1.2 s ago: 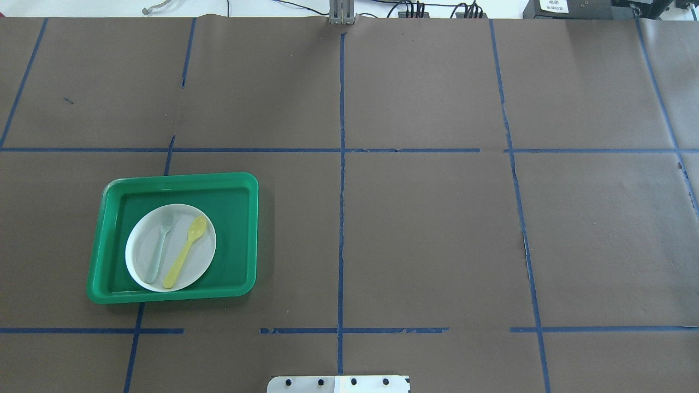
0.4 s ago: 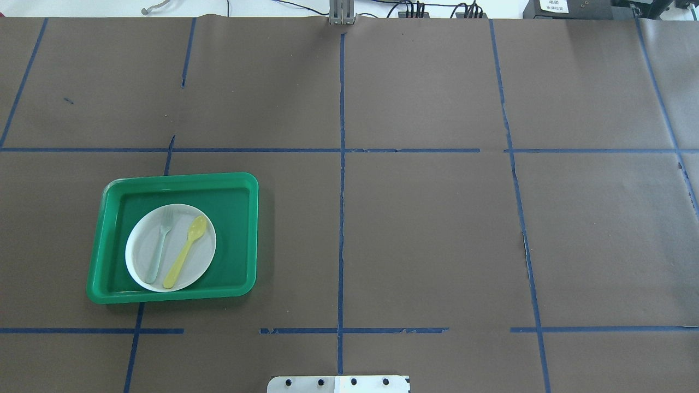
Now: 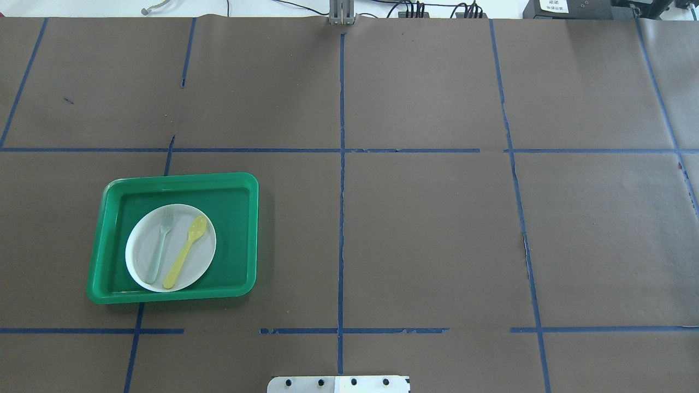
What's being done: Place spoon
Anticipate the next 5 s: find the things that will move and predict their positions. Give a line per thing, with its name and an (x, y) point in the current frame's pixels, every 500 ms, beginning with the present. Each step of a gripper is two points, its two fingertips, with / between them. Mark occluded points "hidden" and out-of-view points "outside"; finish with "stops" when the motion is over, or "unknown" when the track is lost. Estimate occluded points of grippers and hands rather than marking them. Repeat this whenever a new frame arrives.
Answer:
yellow plastic spoon: (187, 249) (187, 249) (187, 249) (187, 249) (187, 249) (187, 249) (187, 249) (184, 249) (187, 231) (196, 208) (220, 224)
robot's left gripper: outside (35, 116)/(80, 114) (122, 163)/(164, 164) (153, 196)/(189, 203) (160, 221)/(192, 230) (170, 240)/(198, 249) (174, 246)/(195, 252) (178, 250)/(187, 253) (175, 244)/(181, 246) (192, 212)/(199, 212) (217, 227)/(224, 227)

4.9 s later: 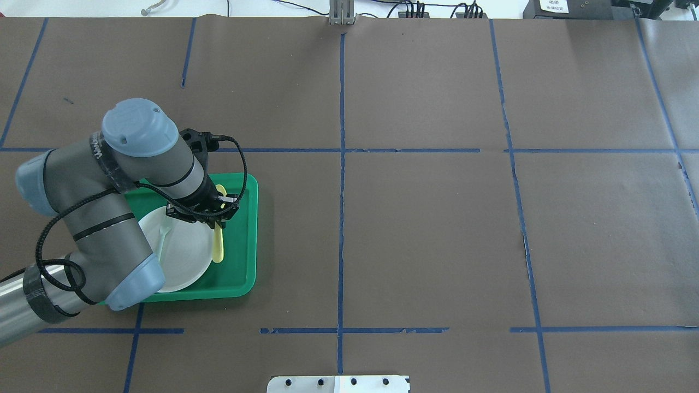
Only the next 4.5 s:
yellow plastic spoon: (218, 222) (227, 237) stops
robot's left gripper: (215, 224)/(222, 223) (224, 242)/(232, 241) (214, 216)/(235, 214) (127, 121)/(160, 117) outside outside outside outside stops

